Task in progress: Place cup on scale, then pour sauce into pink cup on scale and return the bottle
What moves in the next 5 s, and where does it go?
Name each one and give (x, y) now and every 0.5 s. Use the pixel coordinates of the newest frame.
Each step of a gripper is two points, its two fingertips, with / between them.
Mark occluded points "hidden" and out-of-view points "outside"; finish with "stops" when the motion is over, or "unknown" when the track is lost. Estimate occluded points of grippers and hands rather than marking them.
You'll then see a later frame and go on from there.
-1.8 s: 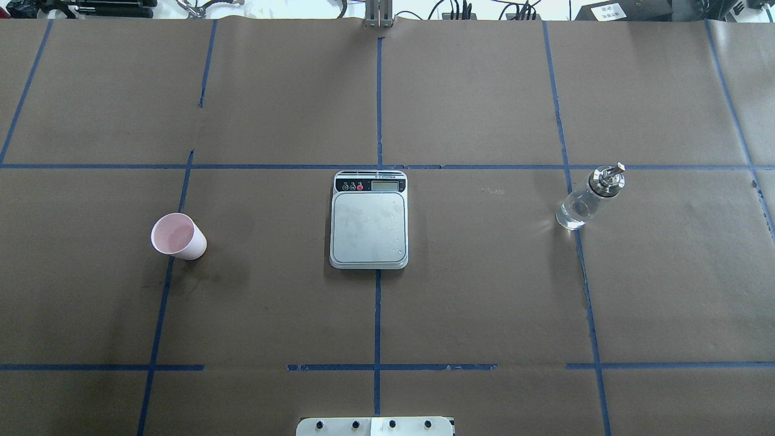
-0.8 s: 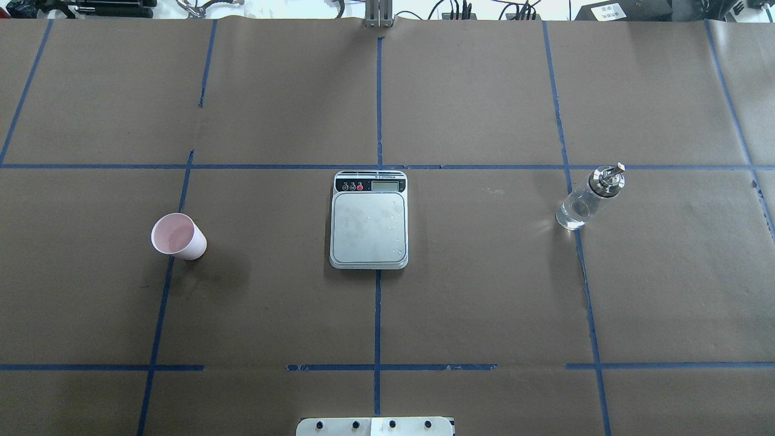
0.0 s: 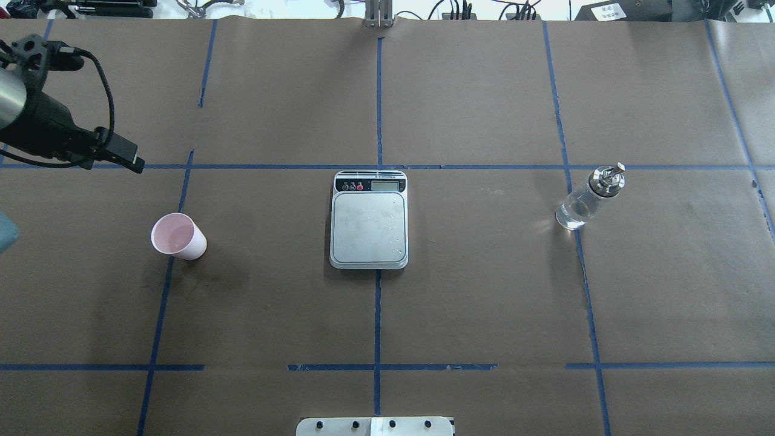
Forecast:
pink cup: (179, 236) (179, 236) (179, 236) (179, 236) (179, 236) (179, 236) (179, 236) (178, 235) (207, 219) (268, 194) (328, 188)
robot's left gripper: (90, 162)/(137, 165) (100, 191)/(149, 185) (131, 227)/(179, 217) (132, 236)/(180, 225) (128, 238)/(175, 228) (133, 245)/(179, 236) (147, 244)/(171, 239) (159, 240)/(161, 240) (177, 228)/(179, 228) (241, 198)/(243, 197) (310, 189)/(311, 189)

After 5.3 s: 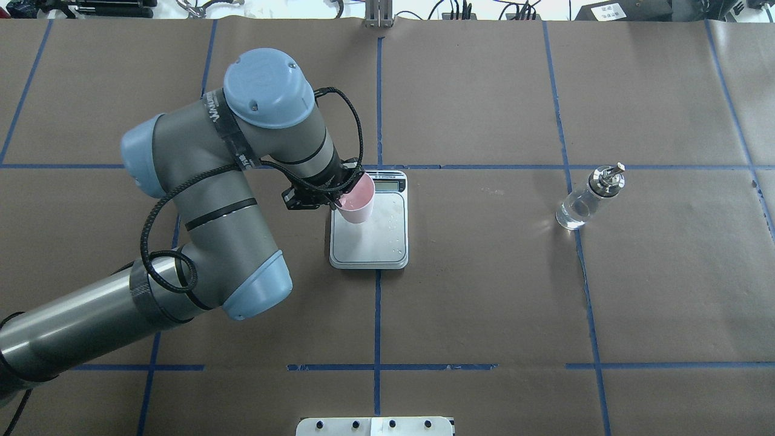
pink cup: (355, 197) (361, 202) (366, 206) stops
robot's left gripper: (334, 204)/(335, 203) (352, 213)/(353, 212) (346, 216)/(362, 208) (313, 212)/(360, 193) (278, 195)/(330, 178) (194, 161)/(250, 152) (78, 127)/(138, 132) (2, 101)/(64, 116) outside/(49, 117) outside outside
robot's right gripper: outside outside outside outside (754, 156)/outside (671, 188)/(728, 201) (611, 224)/(665, 232) (586, 236)/(638, 238) (584, 238)/(632, 236) (590, 232)/(639, 230) (588, 227)/(636, 225)

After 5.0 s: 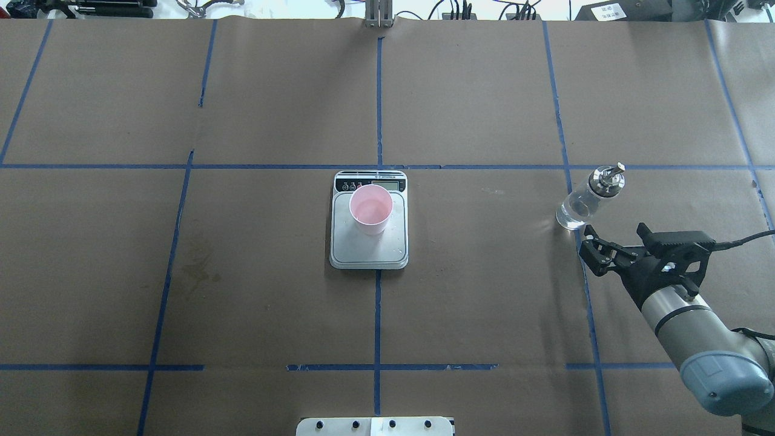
clear glass bottle with metal spout: (589, 200) (589, 200) (589, 200) (589, 200) (589, 200) (589, 199) (586, 182) (582, 161) (575, 141) (547, 130) (521, 132)
robot's right gripper: (588, 227)/(636, 225) (572, 226)/(620, 223) (565, 217)/(613, 211) (567, 198)/(615, 193) (558, 191)/(605, 187) (560, 192)/(604, 188) (565, 178)/(598, 174) (564, 155)/(599, 148) (555, 141)/(592, 126) (530, 124)/(567, 104) (511, 131)/(543, 107)

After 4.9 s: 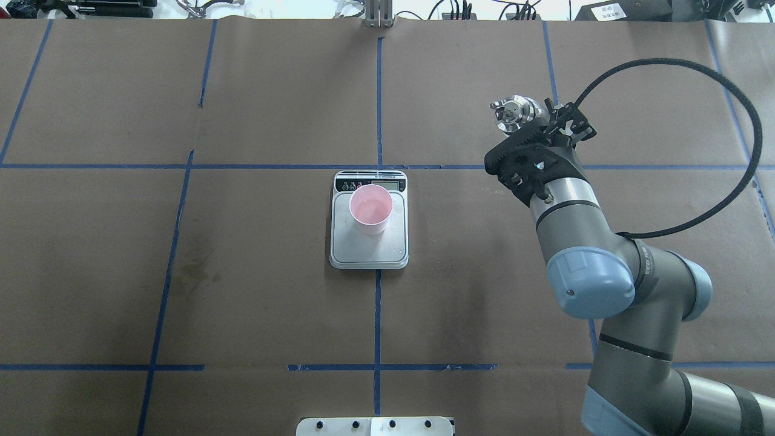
clear glass bottle with metal spout: (527, 128) (500, 144) (482, 162) (475, 163) (467, 159) stops
robot's right gripper: (513, 129)/(546, 105) (488, 143)/(514, 118) (471, 162)/(492, 139) (467, 160)/(482, 137) (461, 156)/(469, 134) (464, 153)/(467, 131) stops

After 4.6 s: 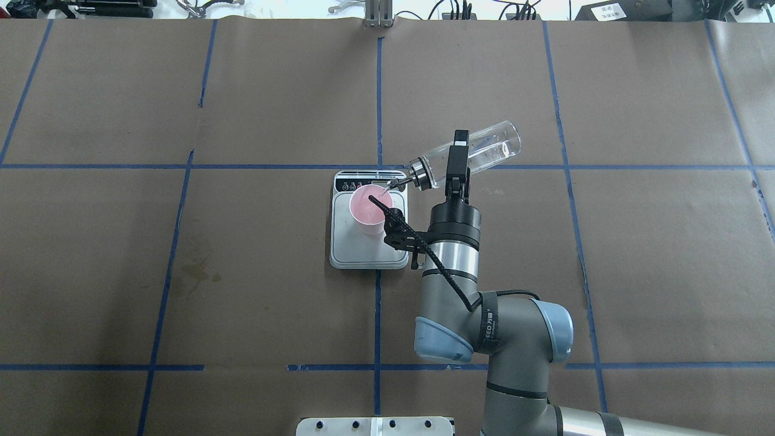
clear glass bottle with metal spout: (463, 156) (461, 159) (460, 162) (456, 167) (450, 173) (457, 176) (474, 176) (497, 176) (546, 179) (579, 187) (582, 196)
robot's right gripper: (462, 153)/(462, 131) (460, 156)/(460, 134) (458, 158)/(459, 137) (453, 162)/(458, 141) (445, 169)/(456, 149) (426, 169)/(452, 150) (435, 174)/(470, 160) (475, 164)/(513, 162) (532, 172)/(568, 175) (560, 174)/(595, 181) (563, 185)/(597, 192)

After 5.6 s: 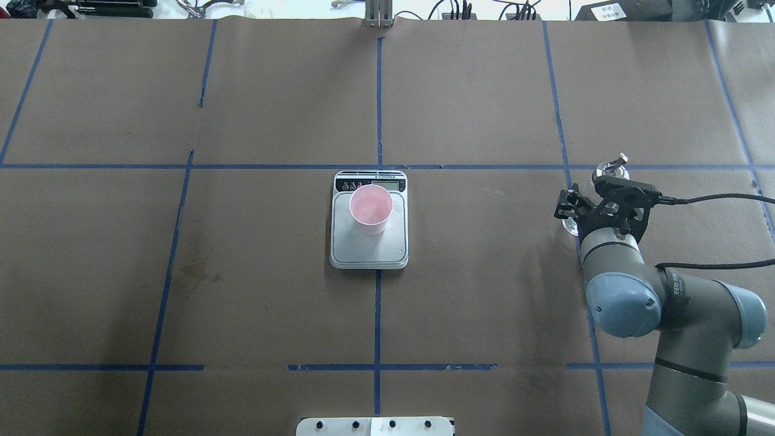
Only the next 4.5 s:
robot's right gripper: (575, 188)/(608, 194) (576, 188)/(609, 195) (576, 190)/(610, 197) (577, 192)/(611, 199) (576, 194)/(609, 201) (570, 193)/(615, 204) (570, 193)/(618, 204) (582, 204)/(631, 215) (572, 230)/(620, 241) (590, 245)/(652, 256)

